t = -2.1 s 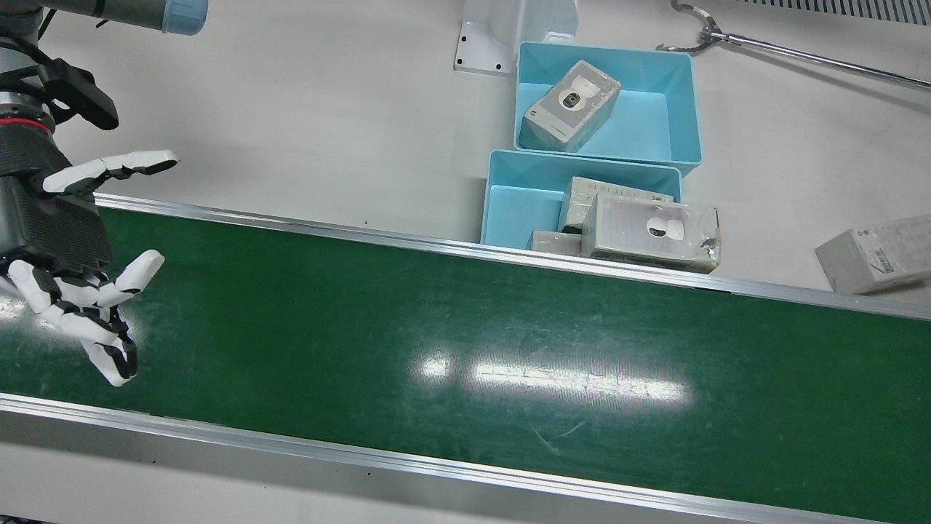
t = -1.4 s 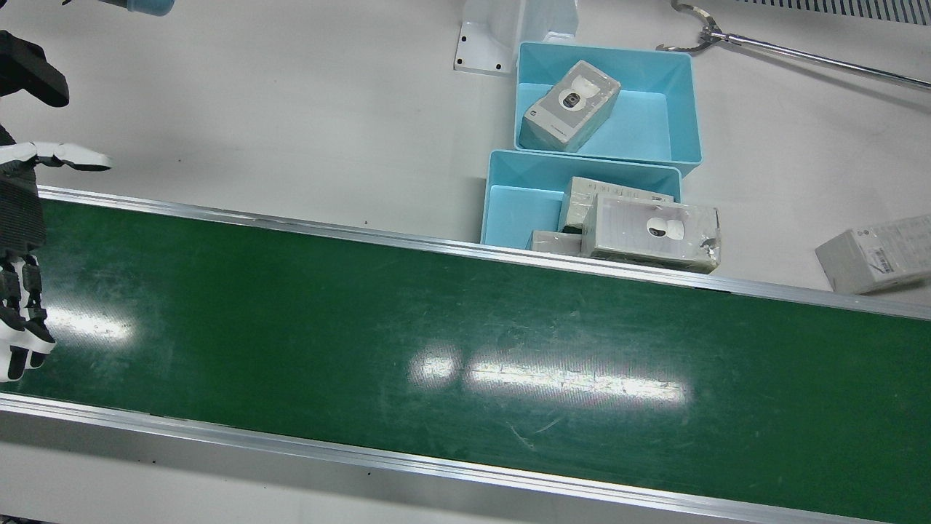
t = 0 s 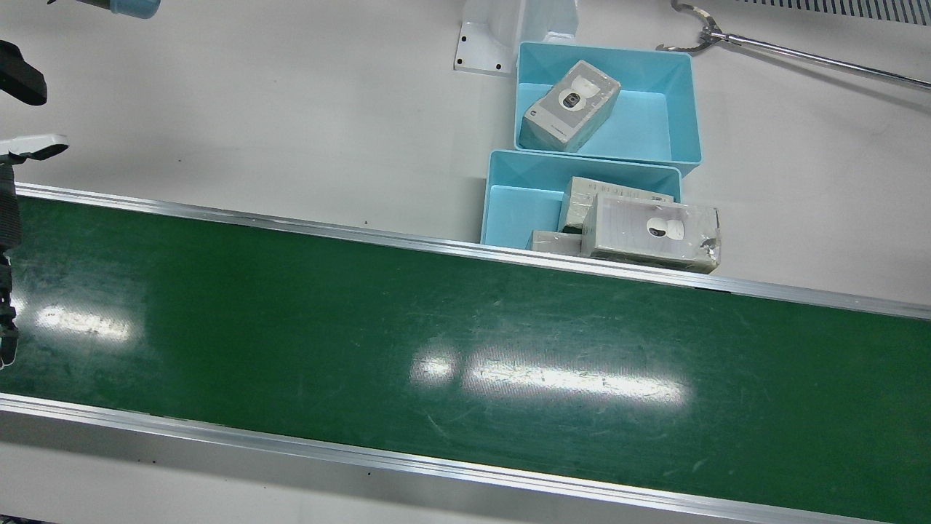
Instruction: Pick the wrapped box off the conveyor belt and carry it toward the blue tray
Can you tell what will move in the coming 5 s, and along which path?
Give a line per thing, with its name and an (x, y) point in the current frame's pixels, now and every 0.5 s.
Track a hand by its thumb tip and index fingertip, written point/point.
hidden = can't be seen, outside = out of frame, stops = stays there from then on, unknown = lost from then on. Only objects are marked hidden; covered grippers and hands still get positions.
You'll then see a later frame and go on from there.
white plastic-wrapped box: hidden hidden hidden hidden (928, 403) (917, 396) (902, 388) (888, 381) (871, 378) (855, 375) (824, 369)
five-fingered robot hand: (67, 144)/(13, 335) (67, 145)/(11, 331) (68, 144)/(12, 328) (72, 141)/(15, 326) (75, 137)/(18, 324) (125, 161)/(82, 340) (185, 191)/(158, 361) (232, 213)/(218, 377) (233, 209)/(224, 378) (234, 204)/(229, 378) (234, 210)/(229, 388)

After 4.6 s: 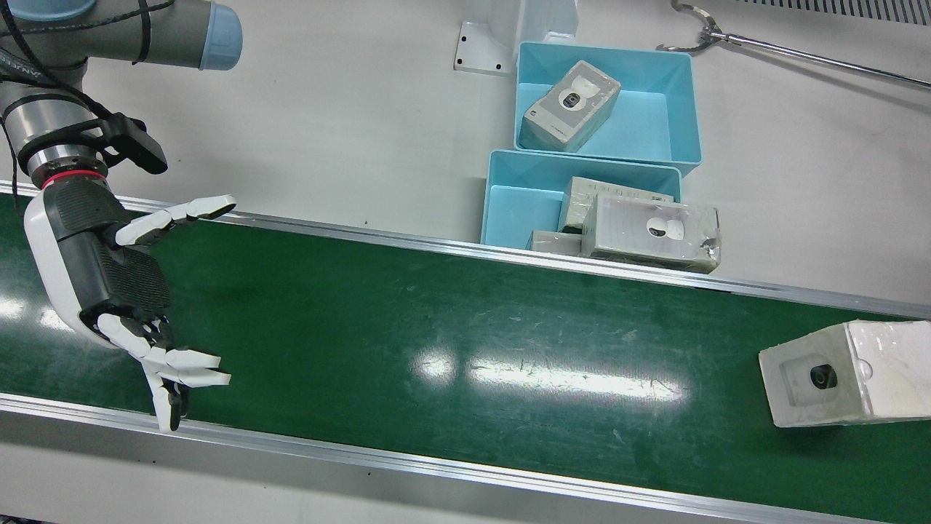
white plastic-wrapped box: (852, 374) (819, 368) (789, 363) (760, 359) (738, 356) (717, 353) (690, 349) (660, 345) (629, 341) (599, 337) (569, 333)
five-fingered robot hand: (234, 204)/(230, 378) (234, 211)/(229, 389) (229, 207)/(226, 389) (224, 201)/(223, 386) (221, 204)/(219, 386) (219, 206)/(215, 386) (216, 207)/(212, 385) stops

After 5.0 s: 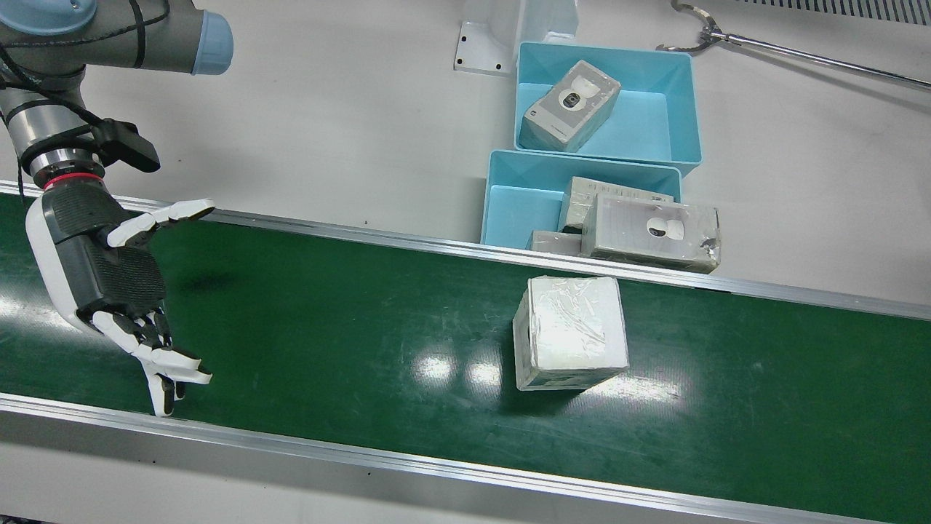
white plastic-wrapped box: (570, 333) (540, 328) (509, 324) (477, 320) (447, 315) (417, 311) (386, 307) (354, 303) (331, 295) (332, 277) (364, 239)
five-fingered robot hand: (212, 207)/(209, 378) (217, 210)/(215, 371) (237, 214)/(236, 366) (268, 218)/(266, 363) (279, 225)/(276, 371) (290, 232)/(285, 380) (308, 230)/(305, 377) (326, 227)/(328, 371) (344, 222)/(347, 360) (359, 211)/(358, 330) (399, 181)/(395, 285)

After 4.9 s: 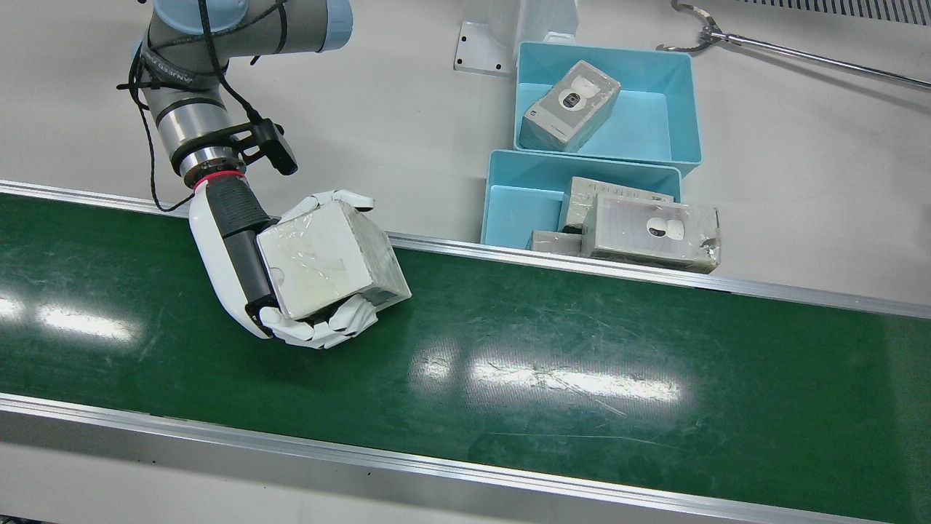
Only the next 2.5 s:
white plastic-wrapped box: (333, 263) (455, 168) (537, 110) (561, 106) (560, 127) (556, 143)
five-fingered robot hand: (371, 204)/(367, 309) (481, 112)/(480, 215) (553, 57)/(559, 155) (569, 54)/(589, 141) (572, 32)/(605, 146) (572, 16)/(612, 151)

